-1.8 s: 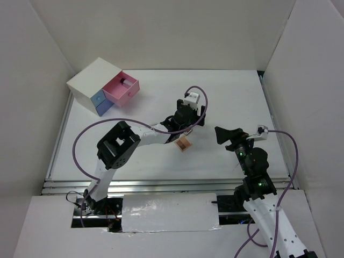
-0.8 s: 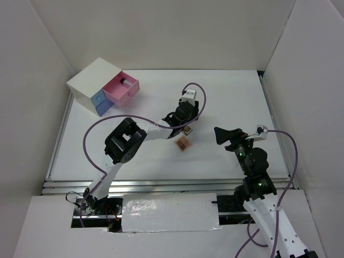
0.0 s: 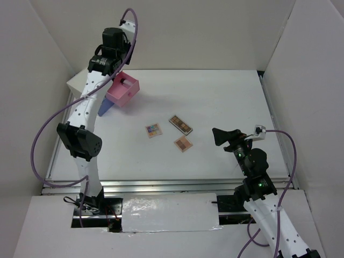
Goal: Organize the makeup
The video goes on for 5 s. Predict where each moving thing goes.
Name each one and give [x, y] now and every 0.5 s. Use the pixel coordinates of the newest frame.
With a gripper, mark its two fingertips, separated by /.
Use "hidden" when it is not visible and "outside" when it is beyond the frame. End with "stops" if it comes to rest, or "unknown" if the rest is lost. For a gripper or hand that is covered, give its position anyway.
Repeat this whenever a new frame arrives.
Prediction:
white drawer cabinet: [95, 86] [95, 86] [95, 86] [95, 86] [95, 86] [95, 86] [90, 84] [85, 81] stops
pink drawer: [121, 89] [121, 89] [121, 89] [121, 89] [121, 89] [121, 89] [115, 86] [109, 83] stops
wide blue drawer: [110, 101] [110, 101] [110, 101] [110, 101] hidden hidden hidden [99, 94] stops
white tube with black cap: [126, 82] hidden hidden hidden hidden hidden hidden [111, 75] stops
small clear bottle: hidden hidden hidden [123, 90] hidden hidden hidden [109, 80] stops
robot's left gripper: [118, 50]/[128, 54] [120, 75]/[128, 79] [116, 83]/[124, 88] [110, 77]/[125, 85] [135, 74]/[135, 74] [136, 97]/[136, 97] [121, 88]/[121, 88] [113, 87]/[113, 87] [113, 87]/[113, 87] [81, 62]/[96, 62] [92, 74]/[100, 74]
robot's right gripper: [214, 128]/[226, 132] [214, 128]/[225, 132] [214, 128]/[225, 132] [213, 128]/[225, 132] [213, 129]/[224, 133] [212, 129]/[224, 133] [212, 129]/[223, 133] [211, 130]/[222, 134] [210, 130]/[221, 134] stops

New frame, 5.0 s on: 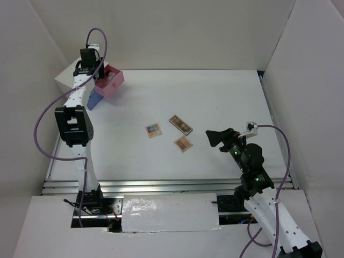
pink drawer: [108, 81] [108, 81] [108, 81] [108, 81] [108, 81] [108, 81] [108, 81] [105, 80] [100, 78] stops
robot's left gripper: [92, 74]/[100, 74] [97, 74]/[100, 74] [98, 73]/[102, 73] [98, 74]/[111, 75] [139, 80]/[139, 80] [127, 91]/[127, 91] [118, 87]/[118, 87] [111, 86]/[111, 86] [101, 83]/[101, 83] [97, 82]/[97, 82] [96, 86]/[103, 90]

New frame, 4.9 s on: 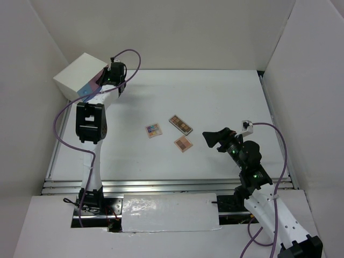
wide blue drawer: [98, 93] [98, 93] [98, 93] [98, 93] [98, 93] [99, 93] [105, 94] [111, 96] stops
robot's left gripper: [97, 82]/[97, 83] [103, 93]/[113, 99] [101, 93]/[107, 97] [98, 93]/[103, 97] [98, 93]/[103, 96] [99, 93]/[101, 94] [110, 96]/[112, 97] [122, 99]/[124, 101] [118, 95]/[128, 101] [137, 98]/[154, 99] [148, 131]/[164, 125]

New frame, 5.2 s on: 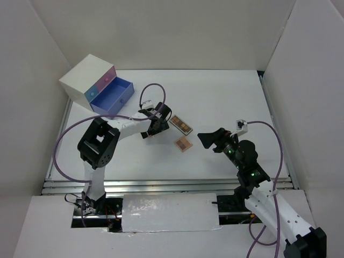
square multicolored eyeshadow palette: [154, 130] [155, 130] [154, 127] hidden hidden hidden hidden [111, 100] stops
square peach-brown eyeshadow palette: [183, 144] [183, 144] [183, 144] [183, 144] [183, 144] [183, 144] [183, 144] [183, 144] [183, 144] [183, 144] [169, 141]
robot's left gripper: [148, 135]/[162, 129] [149, 134]/[160, 129] [143, 124]/[156, 123] [110, 87]/[124, 89] [106, 86]/[118, 90] [103, 88]/[119, 92] [124, 81]/[140, 83] [181, 128]/[195, 137] [181, 135]/[192, 146] [180, 137]/[191, 148] [170, 138]/[180, 145]
robot's right gripper: [199, 134]/[210, 136] [199, 134]/[210, 136] [199, 134]/[210, 136] [199, 133]/[211, 135] [198, 134]/[209, 136] [198, 134]/[209, 136] [200, 133]/[211, 135] [213, 130]/[223, 133] [208, 132]/[218, 135] stops

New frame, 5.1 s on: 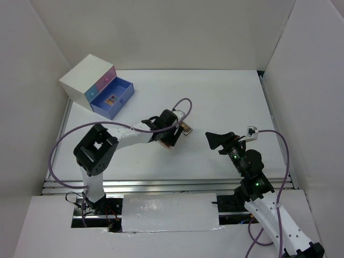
square peach-brown eyeshadow palette: [167, 141] [126, 101] [112, 98] stops
long brown eyeshadow palette: [181, 125] [181, 125] [181, 125] [181, 125] [181, 125] [181, 125] [181, 125] [185, 123] [185, 123] [180, 124] [159, 120]
robot's left gripper: [164, 134]/[175, 141] [117, 82]/[130, 85] [104, 88]/[116, 92] [106, 89]/[120, 94] [125, 70]/[142, 73] [174, 126]/[189, 120] [170, 127]/[182, 118] [176, 122]/[188, 114] [175, 123]/[189, 120] [177, 124]/[186, 124] [139, 102]/[147, 108]

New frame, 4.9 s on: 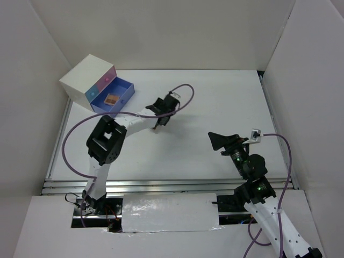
white drawer cabinet: [88, 82] [88, 82] [88, 82] [88, 82] [88, 82] [87, 81] [83, 78] [78, 76] stops
pink drawer: [104, 78] [104, 78] [104, 78] hidden [104, 78] [103, 77] [100, 74] [95, 72] stops
wide blue drawer: [112, 97] [112, 97] [112, 97] [112, 97] [112, 97] [111, 96] [107, 92] [102, 90] [101, 90] [94, 88] [92, 87]
square peach-brown eyeshadow palette: [112, 99] hidden [111, 99] [110, 99] [110, 99] [109, 98] [107, 95] [101, 93] [100, 93] [92, 90] hidden
long brown eyeshadow palette: [159, 120] hidden [116, 96] [116, 97] [116, 98] [115, 97] [112, 93] [106, 91] [105, 91] [97, 88] hidden
robot's left gripper: [152, 112]/[160, 118] [116, 87]/[124, 93] [110, 87]/[119, 92] [111, 85]/[121, 90] [146, 104]/[146, 104] [125, 106]/[125, 106] [119, 98]/[119, 98] [111, 97]/[111, 97] [110, 97]/[110, 97] [91, 90]/[91, 90] [89, 89]/[89, 89]
robot's right gripper: [210, 132]/[219, 135] [207, 133]/[217, 136] [206, 133]/[216, 136] [206, 133]/[216, 136] [206, 132]/[216, 136] [206, 133]/[216, 136] [204, 133]/[214, 136] [203, 134]/[213, 137] stops

